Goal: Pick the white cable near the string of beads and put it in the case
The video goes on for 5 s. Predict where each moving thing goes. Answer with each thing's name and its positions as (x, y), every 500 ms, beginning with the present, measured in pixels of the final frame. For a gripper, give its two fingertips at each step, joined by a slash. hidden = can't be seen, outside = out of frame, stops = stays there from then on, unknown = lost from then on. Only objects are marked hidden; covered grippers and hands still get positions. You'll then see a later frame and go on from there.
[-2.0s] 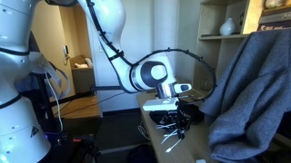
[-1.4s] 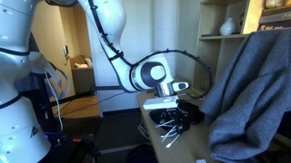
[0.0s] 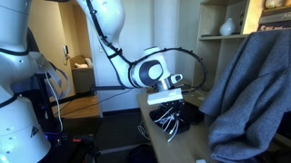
white cable: (169, 123) (167, 120) (164, 117) (162, 115) (162, 115) stops
gripper: (177, 120)/(177, 120) (173, 116)/(173, 116) (170, 114)/(169, 114) (168, 114)/(167, 114) (168, 114)/(168, 114) (168, 114)/(168, 114) (168, 114)/(167, 114) (168, 112)/(168, 112) stops

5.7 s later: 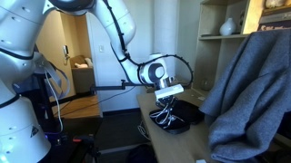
gripper: (170, 115)/(169, 115) (170, 115)/(169, 115) (170, 115)/(169, 115) (170, 115)/(169, 115) (170, 115)/(169, 115) (170, 115)/(169, 115) (170, 114)/(169, 114) (171, 115)/(167, 116) (173, 112)/(162, 115) (172, 106)/(159, 111) (171, 102)/(159, 107)

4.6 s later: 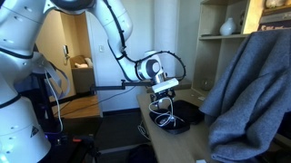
gripper: (172, 104)/(159, 109) (171, 101)/(159, 107) (170, 96)/(157, 103) (167, 92)/(155, 99) (164, 87)/(153, 95) (163, 80)/(152, 89) (167, 81)/(154, 90) (172, 86)/(159, 92) (172, 91)/(159, 95) stops

